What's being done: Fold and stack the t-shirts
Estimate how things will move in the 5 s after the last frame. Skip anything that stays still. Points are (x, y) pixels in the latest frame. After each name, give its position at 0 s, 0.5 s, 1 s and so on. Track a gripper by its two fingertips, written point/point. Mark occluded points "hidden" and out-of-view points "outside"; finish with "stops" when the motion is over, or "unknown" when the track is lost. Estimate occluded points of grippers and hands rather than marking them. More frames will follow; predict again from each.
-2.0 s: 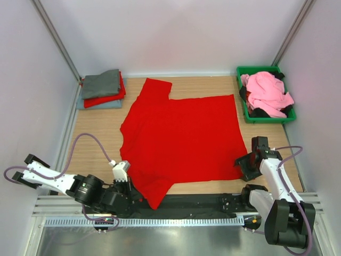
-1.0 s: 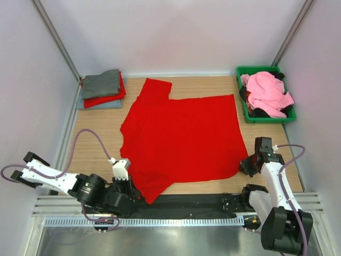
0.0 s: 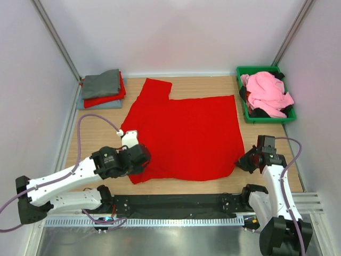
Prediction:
red t-shirt: (179, 137) (179, 133) (179, 130) (178, 128) stops
robot's left gripper: (140, 167)/(140, 167) (135, 149)/(135, 149) (133, 139)/(134, 139) (134, 132)/(134, 132) (131, 131)/(132, 131) (131, 128)/(131, 128) (119, 115)/(136, 112) (119, 159)/(134, 151) (124, 159)/(132, 154) (128, 159)/(128, 159) (121, 154)/(121, 154)
robot's right gripper: (236, 163)/(236, 164) (236, 153)/(237, 153) (236, 149)/(236, 149) (235, 146)/(235, 146) (234, 139)/(235, 139) (228, 130)/(236, 139) (234, 107)/(246, 118) (227, 136)/(239, 147) (227, 141)/(239, 152) (232, 145)/(239, 152) (234, 155)/(234, 155)

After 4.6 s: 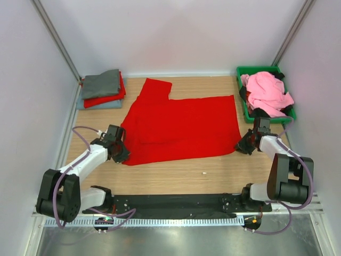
robot's left gripper: (127, 158)/(127, 158) (119, 154)/(121, 153) (115, 146)/(127, 140) (106, 142)/(116, 138) (96, 141)/(106, 136) stops
robot's right gripper: (235, 148)/(237, 150) (234, 156)/(235, 157) (222, 139)/(234, 148) (150, 123)/(157, 122) (135, 142)/(142, 139) (136, 144)/(143, 141) (139, 142)/(141, 141) (140, 141)/(142, 140) (143, 134)/(144, 134) (154, 126)/(155, 126) (158, 122)/(162, 120)

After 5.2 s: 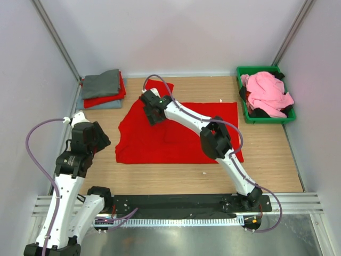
robot's left gripper: (97, 142)/(107, 137) (107, 143)/(117, 138) (115, 153)/(127, 145) (118, 167)/(128, 158) (119, 165)/(127, 159) (122, 159)/(122, 159) (124, 160)/(124, 159) (114, 140)/(129, 129) (143, 79)/(157, 74) (144, 86)/(156, 81) (151, 86)/(160, 80)
robot's right gripper: (156, 122)/(168, 116) (183, 124)/(199, 120) (218, 142)/(236, 148) (230, 153)/(240, 167) (231, 156)/(233, 160) (231, 160)/(231, 160) (235, 162)/(235, 162) (233, 147)/(243, 163) (227, 140)/(240, 152) stops

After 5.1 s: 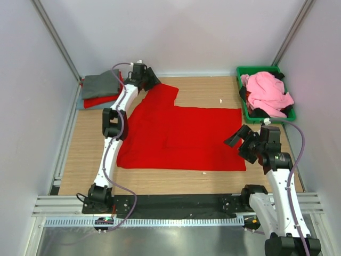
red t-shirt: (179, 135) (180, 135) (180, 135) (180, 136) (181, 139) (181, 143) stops
robot's left gripper: (154, 86)/(161, 82) (159, 86)/(159, 86) (159, 86)/(159, 86) (154, 78)/(154, 78) (148, 106)/(148, 106) (137, 113)/(137, 113) (135, 118)/(135, 118) stops
robot's right gripper: (225, 142)/(238, 152) (224, 142)/(238, 153) (224, 140)/(237, 151) (226, 127)/(239, 138) (232, 111)/(247, 121) (226, 99)/(240, 107) (230, 117)/(245, 125) (238, 125)/(246, 129) (238, 125)/(245, 130) (241, 127)/(243, 128) (243, 128)/(244, 128)

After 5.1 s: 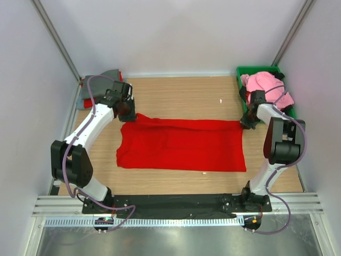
robot's left gripper: (135, 120)/(135, 120) (134, 120)/(134, 120) (133, 120)/(133, 120) (133, 120)/(133, 120) (131, 124)/(131, 124) (127, 134)/(127, 134) (126, 142)/(126, 142) (127, 150)/(128, 150) (119, 146)/(131, 144) (132, 146)/(141, 144) (143, 122)/(151, 120)
robot's right gripper: (243, 128)/(244, 128) (246, 123)/(246, 123) (246, 123)/(247, 124) (245, 126)/(245, 126) (245, 126)/(245, 126) (244, 139)/(244, 139) (247, 142)/(247, 142) (250, 143)/(251, 144) (246, 137)/(256, 145) (217, 139)/(225, 143) (203, 141)/(211, 146)

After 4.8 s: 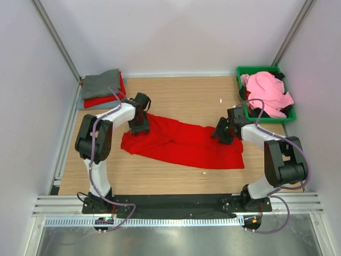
red t-shirt: (182, 144) (172, 145) (172, 146) (172, 145) (176, 140) (180, 135) (182, 132) stops
robot's left gripper: (137, 135)/(146, 133) (158, 100)/(169, 98) (145, 77)/(164, 76) (117, 140)/(136, 140) (115, 144)/(134, 144) (112, 143)/(130, 142) (112, 143)/(130, 142) (119, 145)/(135, 143) (140, 173)/(154, 171) (147, 180)/(160, 178) (154, 176)/(165, 174)
robot's right gripper: (211, 138)/(219, 143) (179, 163)/(189, 167) (169, 118)/(182, 121) (179, 101)/(189, 102) (178, 106)/(183, 107) (185, 102)/(186, 102) (197, 97)/(198, 98) (205, 101)/(217, 105) (200, 164)/(211, 167) (199, 174)/(208, 177) (201, 177)/(205, 178)

